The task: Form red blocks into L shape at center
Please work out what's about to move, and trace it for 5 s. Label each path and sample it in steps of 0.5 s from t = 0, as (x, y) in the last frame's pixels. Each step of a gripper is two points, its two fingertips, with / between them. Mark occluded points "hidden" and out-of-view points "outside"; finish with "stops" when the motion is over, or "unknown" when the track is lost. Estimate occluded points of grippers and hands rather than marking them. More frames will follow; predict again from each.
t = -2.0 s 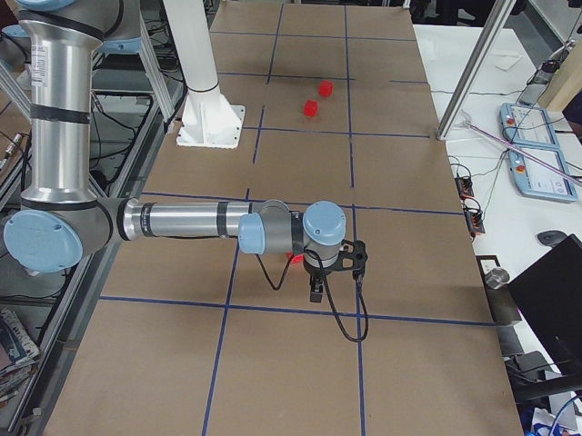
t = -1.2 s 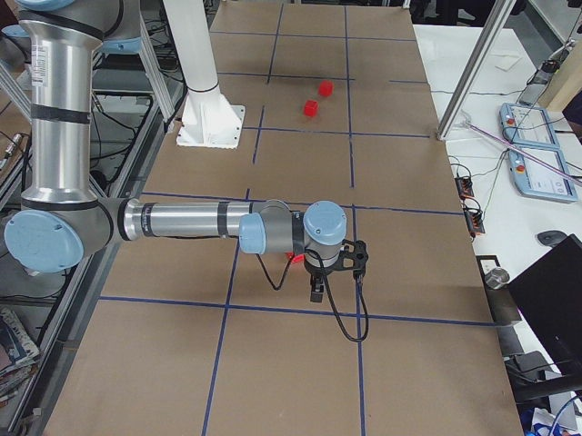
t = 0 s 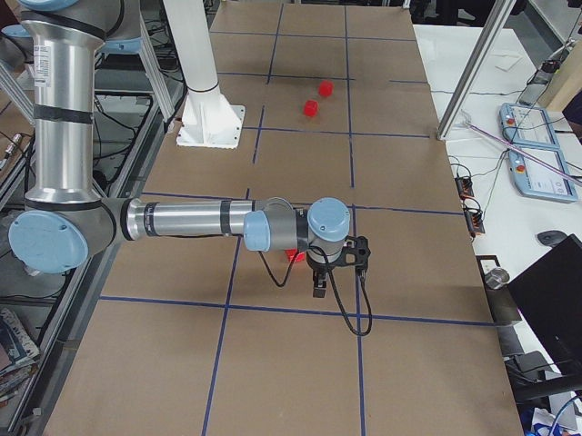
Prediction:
red block: (295, 252) (295, 252) (295, 252) (295, 252) (295, 252) (295, 252) (295, 252) (295, 252) (296, 248) (297, 241) (299, 222)
robot's right gripper: (320, 259)/(318, 290) (320, 255)/(319, 286) (318, 251)/(318, 281) (310, 242)/(316, 268) (305, 236)/(314, 259) (299, 237)/(309, 259) (294, 236)/(304, 258) (291, 238)/(301, 259) (291, 241)/(300, 261) (291, 245)/(298, 259) (300, 212)/(305, 225)

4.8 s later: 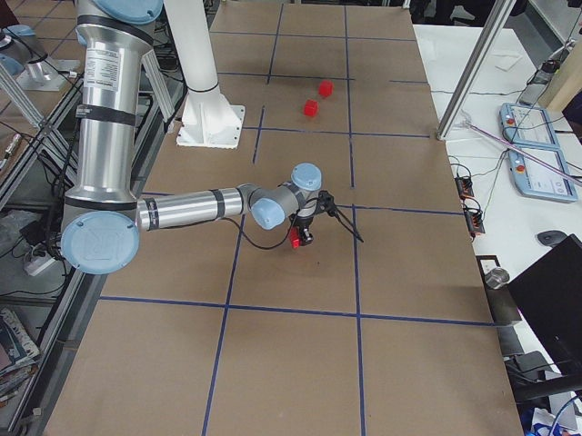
red block: (298, 236) (299, 193) (300, 150) (300, 122) (298, 123) (296, 124) (294, 126) stops
robot's right gripper: (295, 230)/(301, 242) (305, 173)/(309, 184) (301, 130)/(302, 141) (301, 117)/(300, 126) (298, 118)/(297, 126) (296, 121)/(295, 129) (295, 123)/(294, 131) (293, 124)/(293, 132) (293, 124)/(292, 132) (293, 124)/(292, 133) (293, 115)/(292, 129)

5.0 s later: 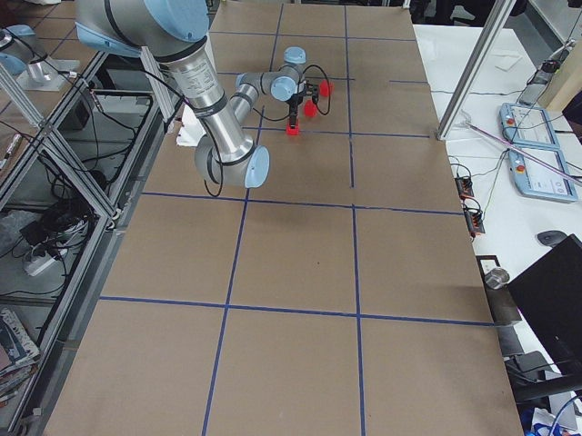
robot's left gripper: outside outside (316, 12)/(311, 16) (314, 38)/(309, 40) (309, 67)/(303, 69) (311, 86)/(304, 91) (311, 95)/(304, 103) (311, 100)/(303, 109) (313, 102)/(305, 111) stops
robot's right gripper: (293, 115)/(292, 129) (295, 112)/(294, 128) (301, 113)/(298, 130) (305, 128)/(303, 146) (310, 149)/(309, 168) (310, 159)/(311, 179) stops

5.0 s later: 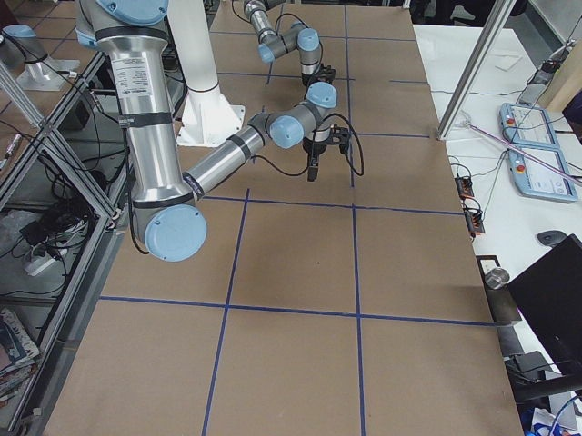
robot's left gripper: (313, 102)/(309, 109) (310, 106)/(308, 114) (306, 114)/(305, 122) (306, 120)/(305, 128) (306, 122)/(306, 130) (306, 122)/(305, 130) (305, 122)/(304, 130) (302, 123)/(302, 131) (301, 124)/(301, 132) (302, 122)/(301, 133) (306, 117)/(305, 130)

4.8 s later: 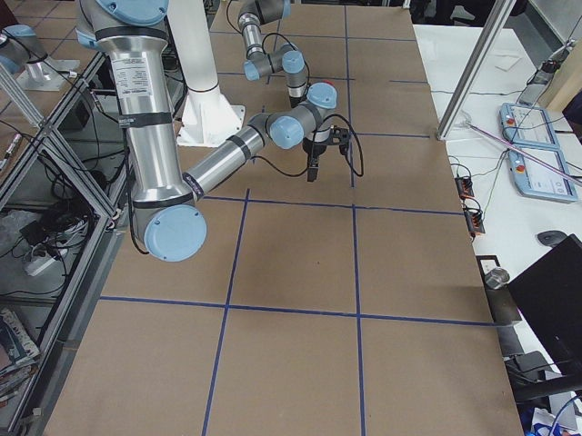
robot's left gripper: (303, 120)/(302, 132) (314, 104)/(313, 116) (330, 84)/(326, 95) (335, 74)/(328, 84) (332, 77)/(325, 86) (331, 79)/(324, 89) (330, 80)/(324, 90) (328, 84)/(321, 92) (326, 86)/(322, 92) (326, 85)/(323, 91) (321, 87)/(322, 94)

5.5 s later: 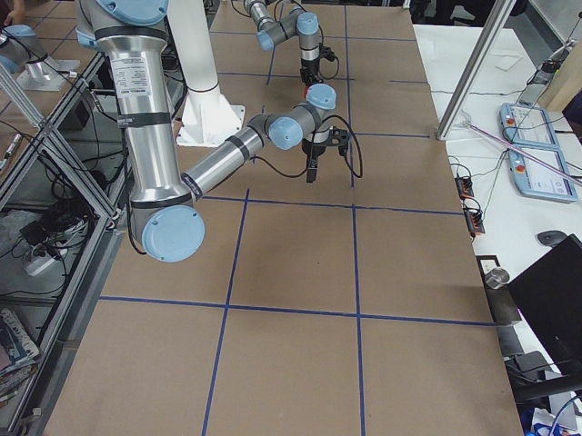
red block: (310, 92) (304, 96) (300, 99) (302, 100) (302, 102) (302, 104) hidden hidden hidden hidden hidden
robot's left gripper: (308, 91)/(314, 96) (298, 98)/(308, 101) (295, 102)/(306, 104) (297, 102)/(308, 103) (295, 105)/(306, 105) (295, 108)/(306, 108) (295, 112)/(307, 111) (296, 114)/(307, 114) stops

